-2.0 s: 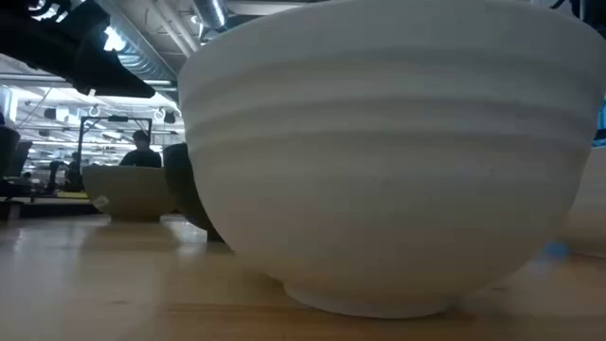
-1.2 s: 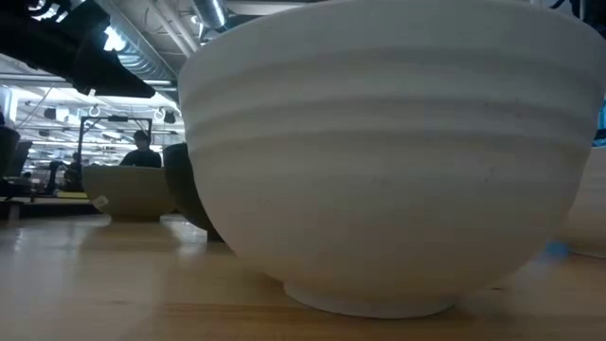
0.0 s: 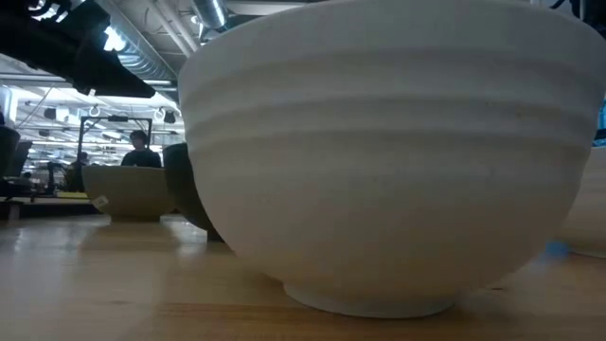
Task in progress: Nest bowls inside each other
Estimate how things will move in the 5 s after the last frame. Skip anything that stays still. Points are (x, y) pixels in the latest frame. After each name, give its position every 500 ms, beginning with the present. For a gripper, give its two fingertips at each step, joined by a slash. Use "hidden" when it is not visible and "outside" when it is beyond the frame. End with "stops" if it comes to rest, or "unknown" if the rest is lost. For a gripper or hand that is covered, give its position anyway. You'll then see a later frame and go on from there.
robot's left gripper: (152, 95)/(154, 94) (152, 95)/(155, 94) (152, 95)/(154, 94) (160, 69)/(163, 66) (171, 50)/(171, 44) (179, 58)/(180, 53) (181, 63)/(182, 59) stops
robot's right gripper: (456, 90)/(457, 91) (458, 90)/(459, 91) (459, 90)/(462, 93) (457, 88)/(461, 92) (449, 74)/(454, 89) (449, 56)/(454, 72) (482, 49)/(485, 71) (530, 80)/(528, 109) (583, 61)/(565, 91) outside/(599, 142) outside

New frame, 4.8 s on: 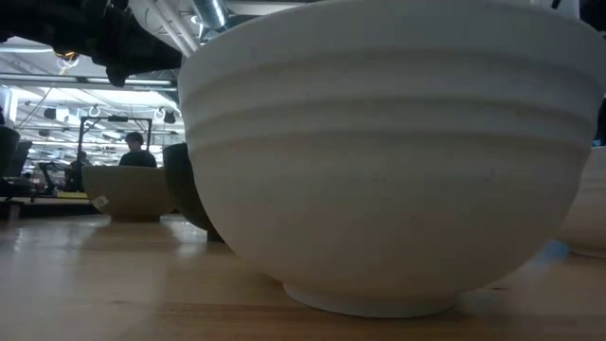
white ribbed bowl: (595, 198) (595, 198) (595, 198) (595, 198) (594, 191) (594, 173) (593, 154) (516, 28) (382, 32) (303, 65) (274, 124)
robot's left gripper: (181, 64)/(182, 59) (184, 74)/(185, 70) stops
robot's right gripper: outside outside outside outside outside outside outside (488, 87)/(488, 88) (353, 67)/(353, 68) (294, 132)/(294, 133) (282, 147)/(283, 149)

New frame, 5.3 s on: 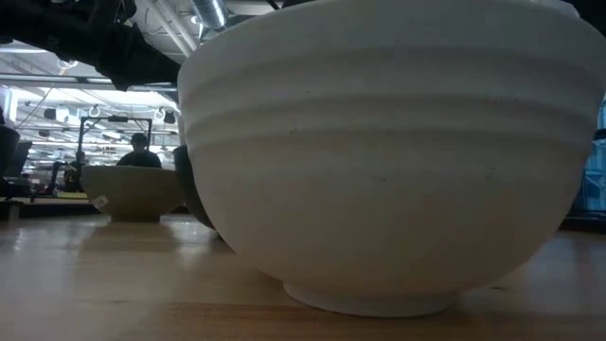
white ribbed bowl: (256, 159) (250, 173) stops
robot's right gripper: (285, 148)/(288, 153) (282, 140)/(290, 154) (287, 100)/(295, 120) (338, 122)/(341, 133) (373, 162)/(376, 171) (372, 156)/(377, 165) (389, 180)/(394, 186) (394, 191)/(397, 194) (393, 190)/(394, 190) (365, 136)/(365, 136) (329, 43)/(329, 45)

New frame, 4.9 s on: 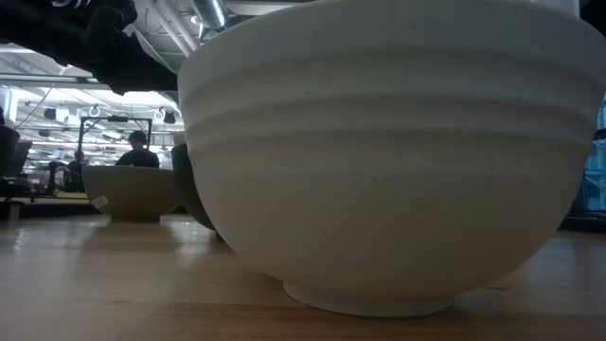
robot's left gripper: (182, 87)/(182, 84) (182, 87)/(182, 84) (182, 87)/(182, 84) (178, 96)/(178, 93) (173, 107)/(174, 104) stops
robot's right gripper: (335, 62)/(335, 63) (305, 13)/(305, 15) (279, 66)/(279, 68) (276, 94)/(277, 96) (282, 113)/(283, 117) (282, 123)/(285, 128) (282, 118)/(286, 128) (273, 101)/(281, 118) (306, 51)/(306, 77) (349, 2)/(344, 37) (395, 83)/(388, 103)

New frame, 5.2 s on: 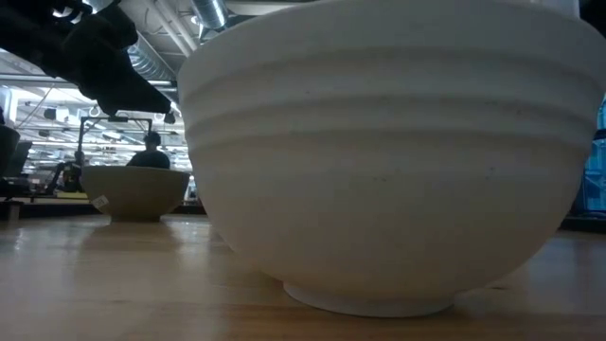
white ribbed bowl: (390, 152) (423, 149) (456, 146) (467, 153) (445, 175) (335, 36) (321, 67) (306, 98) (292, 129) (289, 136) (287, 143)
robot's right gripper: (402, 121)/(395, 133) (406, 154)/(396, 164) (398, 158)/(395, 161) (401, 161)/(401, 162) (388, 131)/(388, 131) (331, 40)/(331, 41) (301, 55)/(301, 55) (297, 71)/(297, 71) (302, 122)/(302, 122) (298, 133)/(299, 135) (297, 132)/(299, 135)

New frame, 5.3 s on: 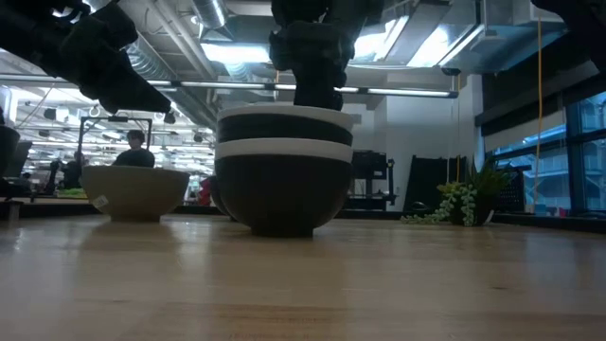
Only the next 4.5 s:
robot's left gripper: (170, 109)/(170, 106) (171, 108)/(171, 104) (173, 105)/(174, 103) (174, 104)/(174, 102) (178, 95)/(179, 92) (188, 87)/(190, 84) (193, 77)/(196, 72) (193, 78)/(198, 68) (191, 103)/(196, 95) (202, 116)/(202, 114)
robot's right gripper: (295, 129)/(300, 137) (279, 79)/(288, 87) (327, 21)/(334, 34) (382, 53)/(385, 69) (399, 60)/(399, 79) (398, 56)/(399, 74) (398, 57)/(399, 74) (398, 66)/(399, 81) stops

